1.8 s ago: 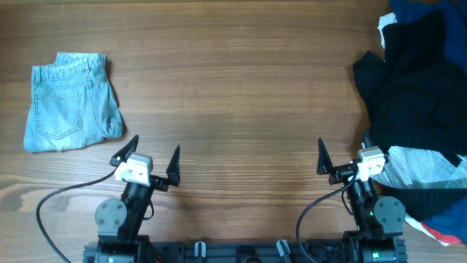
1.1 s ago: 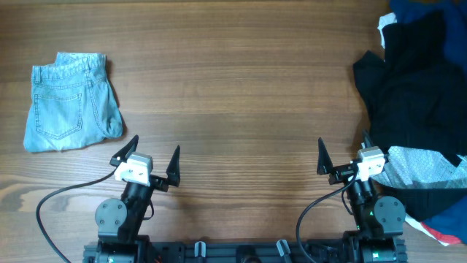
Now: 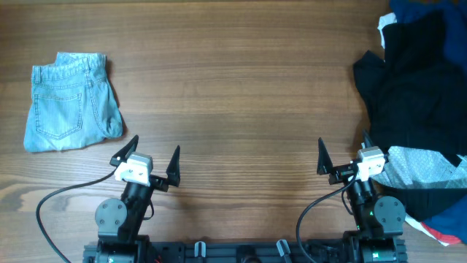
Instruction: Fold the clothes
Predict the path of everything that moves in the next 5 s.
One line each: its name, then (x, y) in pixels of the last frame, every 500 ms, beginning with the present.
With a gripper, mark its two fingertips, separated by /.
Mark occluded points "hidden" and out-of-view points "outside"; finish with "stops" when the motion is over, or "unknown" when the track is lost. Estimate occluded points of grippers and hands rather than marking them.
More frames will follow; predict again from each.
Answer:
black shorts: (419, 117) (419, 117) (419, 117) (419, 117) (419, 117) (395, 112) (365, 105) (316, 113) (283, 119) stops
robot's left gripper: (139, 136)/(178, 146) (140, 137)/(177, 145) (141, 140)/(176, 143) (148, 142)/(181, 140) (149, 142)/(182, 141) (149, 142)/(182, 141) (148, 136)/(181, 135) (148, 132)/(181, 132) (149, 132)/(181, 130) (183, 127)/(210, 127) (220, 147)/(239, 139)
robot's right gripper: (321, 139)/(361, 130) (324, 140)/(362, 135) (337, 127)/(378, 128) (344, 132)/(383, 141) (356, 142)/(386, 154) (359, 144)/(360, 144) (284, 119)/(285, 119) (236, 104)/(240, 102) (279, 138)/(301, 138) (300, 126)/(328, 132) (303, 129)/(332, 135)

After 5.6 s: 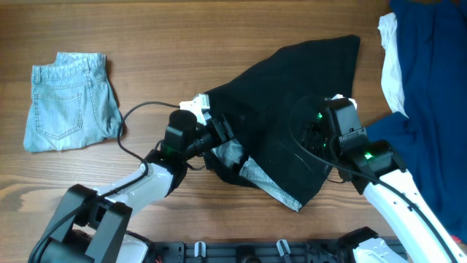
black shorts: (283, 119) (283, 119) (283, 119) (283, 119) (280, 126) (277, 134) (274, 143) (271, 150) stops
robot's left gripper: (230, 126)/(243, 119) (226, 137)/(242, 128) (235, 130)/(249, 123) (243, 129)/(243, 129) (244, 145)/(244, 145) (259, 195)/(259, 195) (250, 199)/(250, 199) (247, 195)/(247, 195) (247, 193)/(247, 193) (245, 193)/(245, 193) (243, 189)/(243, 189)
robot's right gripper: (303, 131)/(333, 137) (303, 131)/(333, 137) (303, 131)/(333, 138) (304, 132)/(333, 138) (308, 131)/(337, 139) (342, 118)/(371, 132) (332, 120)/(357, 132) (332, 119)/(346, 125) (331, 123)/(348, 131) (339, 125)/(339, 125) (351, 131)/(351, 131)

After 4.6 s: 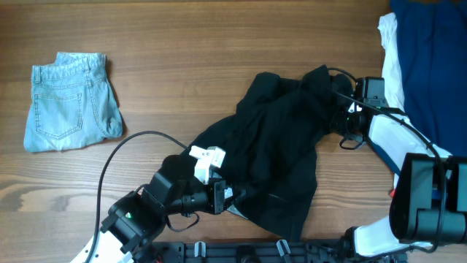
black shorts: (271, 150) (272, 150) (253, 141) (199, 121) (199, 123) (200, 125) (201, 127) (201, 127) (201, 123) (216, 118) (231, 114)
robot's left gripper: (245, 192)/(245, 192) (242, 187)/(242, 187) (191, 113)/(191, 113) (177, 67)/(177, 67) (163, 86)/(164, 85) (161, 90)/(161, 90) (161, 92)/(161, 92) (161, 92)/(161, 92) (161, 94)/(161, 94) (154, 102)/(154, 102) (147, 75)/(147, 75)
robot's right gripper: (339, 126)/(339, 126) (354, 130)/(354, 130) (393, 85)/(393, 85) (367, 99)/(371, 101) (281, 146)/(294, 146) (244, 168)/(260, 165) (243, 164)/(253, 164) (248, 166)/(248, 166) (272, 141)/(272, 141) (364, 96)/(364, 96) (383, 71)/(383, 71)

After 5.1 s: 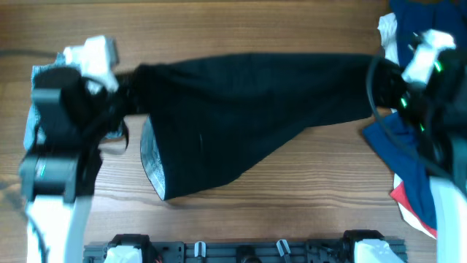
black shorts: (233, 113) (241, 48) (246, 37) (249, 71) (252, 101) (253, 101) (254, 102) (254, 103) (252, 106) (246, 110) (240, 114)
robot's left gripper: (150, 65)/(150, 65) outside (179, 76)/(179, 76) (190, 167)/(190, 167) (172, 177)/(172, 177) (197, 170)/(205, 168) (227, 187)/(237, 184) (236, 190)/(240, 189) (208, 195)/(208, 195) (154, 172)/(154, 172) (153, 173)/(153, 172)
robot's right gripper: (378, 65)/(378, 65) outside (374, 72)/(374, 72) (359, 135)/(359, 135) (382, 110)/(382, 111) (375, 115)/(376, 115) (375, 114)/(375, 114) (375, 114)/(376, 115) (372, 117)/(378, 119) (355, 122)/(365, 124) (327, 139)/(336, 141)

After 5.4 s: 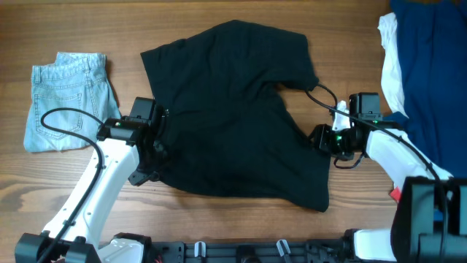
black shorts: (235, 117) (235, 117) (236, 118) (239, 120) (242, 122) stops
robot's left gripper: (153, 173)/(153, 173) (153, 173)/(153, 172) (153, 172)/(153, 172) (153, 172)/(153, 172) (153, 172)/(153, 172) (153, 172)/(153, 172) (153, 172)/(153, 172) (145, 174)/(159, 165) (151, 155)/(167, 145) (166, 139)/(177, 133) (170, 145)/(180, 139)
robot's right gripper: (307, 143)/(323, 148) (298, 147)/(299, 147) (325, 129)/(325, 129) (344, 134)/(355, 138) (335, 137)/(344, 140) (325, 143)/(329, 144) (336, 132)/(336, 132) (328, 105)/(346, 110) (307, 98)/(324, 104) (303, 85)/(319, 95) (313, 88)/(313, 88)

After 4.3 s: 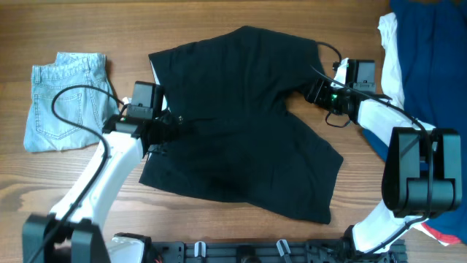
robot's left gripper: (162, 136)/(173, 129) (170, 145)/(179, 139) (170, 145)/(179, 140) (169, 146)/(179, 140) (169, 146)/(179, 140) (169, 146)/(179, 140) (169, 146)/(179, 141) (169, 146)/(179, 141) (167, 145)/(178, 140) (147, 159)/(167, 148) (151, 194)/(170, 180)
robot's right gripper: (304, 90)/(320, 97) (307, 83)/(315, 91) (321, 88)/(321, 88) (322, 83)/(334, 95) (316, 77)/(325, 90) (315, 81)/(322, 93) (323, 87)/(323, 87) (349, 87)/(359, 95) (347, 110)/(360, 119) (343, 128)/(360, 138) (302, 171)/(320, 179)

